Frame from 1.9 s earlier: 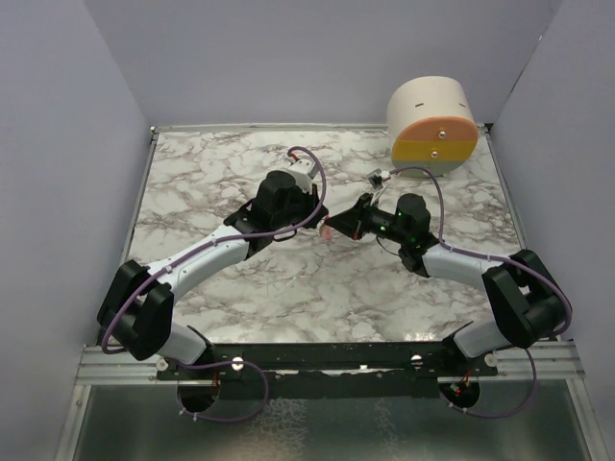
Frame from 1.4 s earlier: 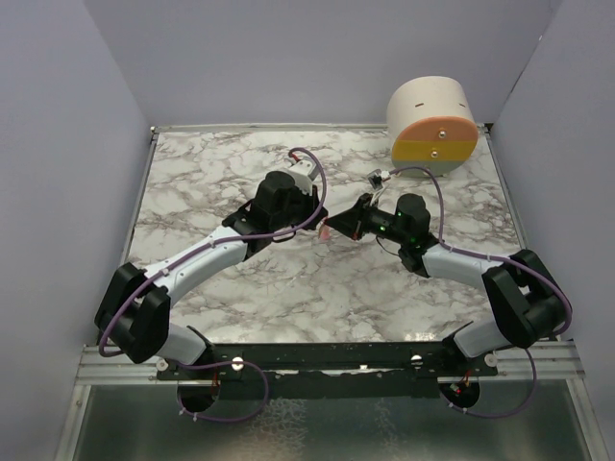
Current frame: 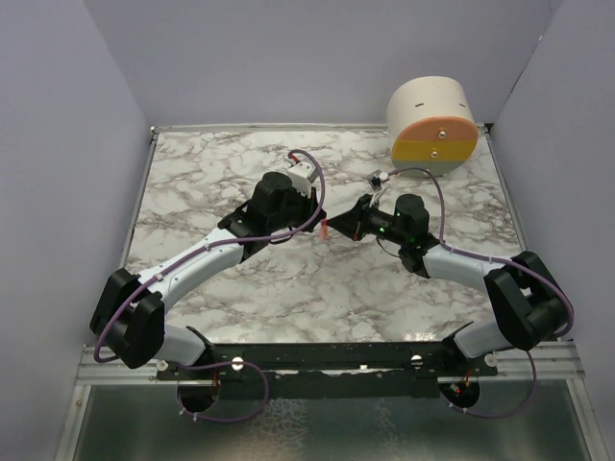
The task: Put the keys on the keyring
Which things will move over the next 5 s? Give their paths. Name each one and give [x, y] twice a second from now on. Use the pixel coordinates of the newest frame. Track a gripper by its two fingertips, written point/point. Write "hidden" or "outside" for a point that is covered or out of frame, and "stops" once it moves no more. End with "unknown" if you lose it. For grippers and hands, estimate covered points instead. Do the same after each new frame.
pink key tag: [323, 230] [327, 231] [331, 231] [338, 230] [342, 232] [339, 244] [338, 234] [337, 236] [338, 238] [341, 241] [342, 243]
metal keyring: [325, 219] [327, 220] [331, 222] [338, 223] [343, 225] [342, 231] [341, 222] [342, 224] stops
small yellow key: [324, 232] [328, 233] [332, 233] [339, 232] [342, 235] [339, 246] [338, 236] [337, 239] [337, 241] stops
robot's left gripper: [325, 214]/[326, 214] [327, 216]/[327, 216] [329, 221]/[329, 221] [336, 224]/[337, 224] [341, 232]/[341, 232] [343, 228]/[343, 228] [340, 221]/[340, 221] [341, 222]/[341, 222] [342, 225]/[342, 225] [343, 228]/[343, 228] [342, 230]/[342, 230]
robot's right gripper: [328, 221]/[329, 220] [330, 219]/[331, 218] [334, 222]/[335, 221] [341, 220]/[343, 219] [348, 204]/[350, 203] [350, 208]/[352, 206] [350, 214]/[357, 209] [347, 223]/[351, 218] [344, 228]/[348, 223] [343, 229]/[347, 225] [343, 230]/[344, 228]

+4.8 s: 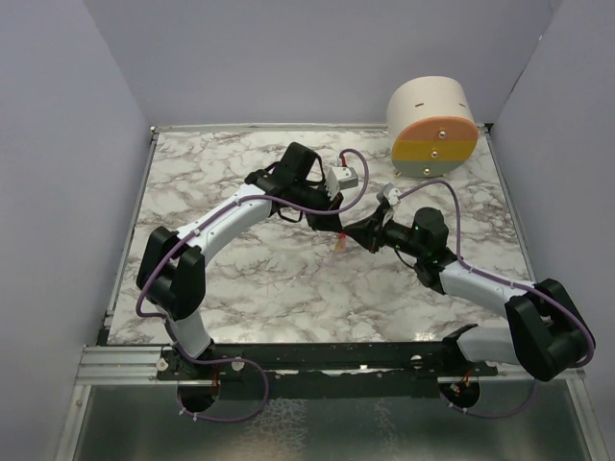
pink key tag: [341, 243] [343, 242] [345, 241] [345, 238] [342, 236] [339, 222] [335, 217] [332, 219] [329, 218] stops
metal keyring: [343, 230] [341, 228] [341, 226] [342, 222] [339, 220] [336, 206] [333, 200] [329, 202] stops
small yellow key: [339, 245] [337, 242] [336, 239] [335, 236] [331, 234] [329, 220] [327, 215] [325, 217] stops
robot's left gripper: [343, 230]/[343, 230] [340, 226]/[341, 230] [334, 210]/[338, 216] [330, 215]/[334, 222] [326, 198]/[329, 204] [327, 195]/[329, 202] [321, 195]/[321, 200] stops
robot's right gripper: [343, 229]/[345, 227] [343, 229]/[344, 228] [344, 226]/[345, 225] [345, 223]/[346, 222] [344, 224]/[345, 222] [341, 203]/[342, 202] [340, 203]/[340, 201] [335, 203]/[335, 201] [332, 201]/[333, 200] stops

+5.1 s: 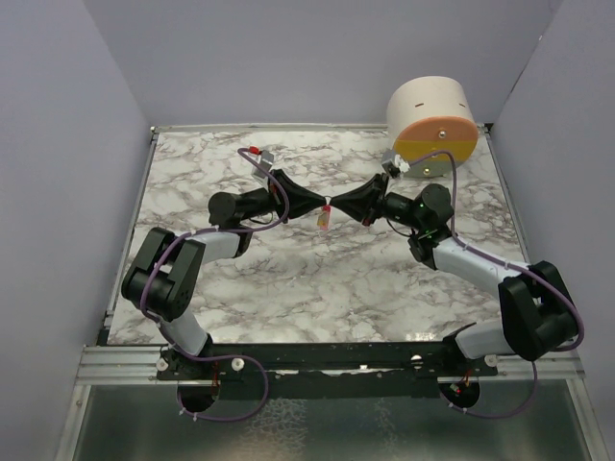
pink key tag: [324, 218] [321, 213] [319, 211] [329, 215] [342, 218] [344, 221] [348, 219] [351, 219] [354, 215] stops
metal keyring: [328, 200] [325, 195] [325, 193] [335, 198] [348, 202] [348, 204] [347, 205] [348, 206] [350, 209] [352, 213] [352, 217]
small yellow key: [322, 219] [320, 215] [320, 212] [332, 215] [344, 219] hidden hidden hidden hidden hidden hidden
robot's left gripper: [325, 198]/[325, 198] [323, 195]/[323, 195] [320, 189]/[320, 189] [337, 197]/[337, 197] [346, 201]/[346, 201] [349, 205]/[349, 205] [347, 205]/[347, 205] [348, 208]/[348, 208] [350, 212]/[350, 212] [352, 216]/[352, 216] [352, 221]/[352, 221]
robot's right gripper: [330, 201]/[330, 200] [330, 199]/[333, 192] [337, 210]/[349, 190] [338, 220]/[352, 202] [337, 219]/[353, 203] [340, 215]/[351, 205] [345, 213]/[351, 208] [348, 213]/[354, 208] [350, 214]/[356, 209] [351, 217]/[360, 210] [353, 219]/[363, 211]

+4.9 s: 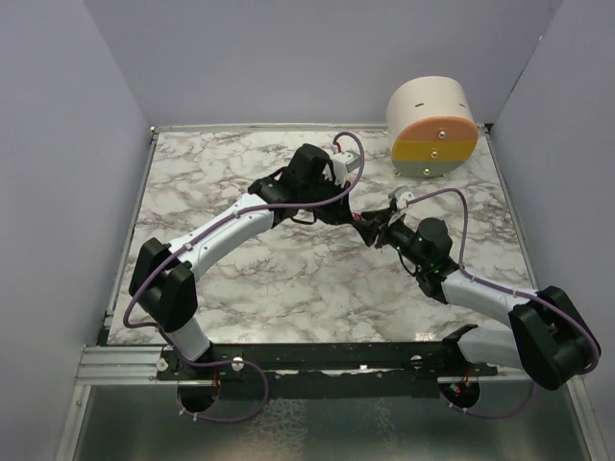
pink key tag: [357, 216] [357, 214] [328, 218] [332, 211] [332, 211] [332, 218] [334, 224] [334, 231] [335, 238] [323, 244] hidden
metal keyring: [352, 217] [350, 218] [345, 211] [339, 211] [335, 214] [335, 221] [337, 227] [337, 234] [337, 240] stops
small yellow key: hidden hidden [345, 218] [340, 215] [336, 219] [334, 226] [337, 231] [337, 239] [337, 245] [340, 251] [341, 252]
robot's left gripper: [353, 220]/[353, 220] [350, 224]/[350, 224] [341, 204]/[341, 204] [330, 205]/[330, 205] [330, 220]/[330, 220] [328, 224]/[328, 224] [336, 231]/[336, 231] [331, 236]/[331, 236] [329, 240]/[329, 240] [335, 249]/[335, 249] [335, 247]/[335, 248]
robot's right gripper: [353, 219]/[362, 212] [353, 220]/[366, 210] [348, 215]/[363, 204] [354, 213]/[369, 202] [352, 219]/[361, 210] [345, 226]/[352, 217] [344, 226]/[350, 217] [341, 234]/[346, 224] [338, 243]/[341, 232] [338, 243]/[339, 237] [338, 242]/[339, 240]

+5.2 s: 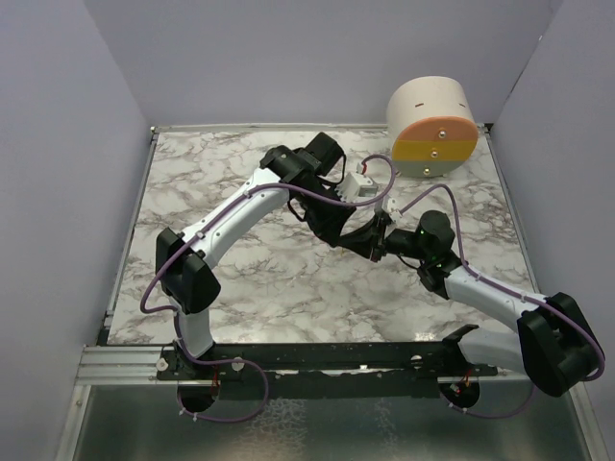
pink key tag: hidden [325, 229] [333, 212] [335, 198] [336, 186] [335, 178] stops
metal keyring: [336, 243] [338, 234] [343, 217] [345, 204] [346, 192] [345, 183] stops
small yellow key: [340, 251] [343, 242] [346, 226] [349, 214] [349, 204] [348, 197] stops
robot's left gripper: [335, 241]/[337, 245] [335, 220]/[338, 225] [332, 209]/[337, 215] [322, 199]/[329, 205] [326, 195]/[334, 201] [331, 188]/[339, 194] [336, 186]/[343, 193] [339, 184]/[345, 190] [342, 184]/[345, 187] stops
robot's right gripper: [338, 241]/[339, 239] [340, 234]/[341, 232] [346, 218]/[347, 216] [348, 201]/[350, 200] [348, 188]/[350, 187] [348, 182]/[349, 181] stops

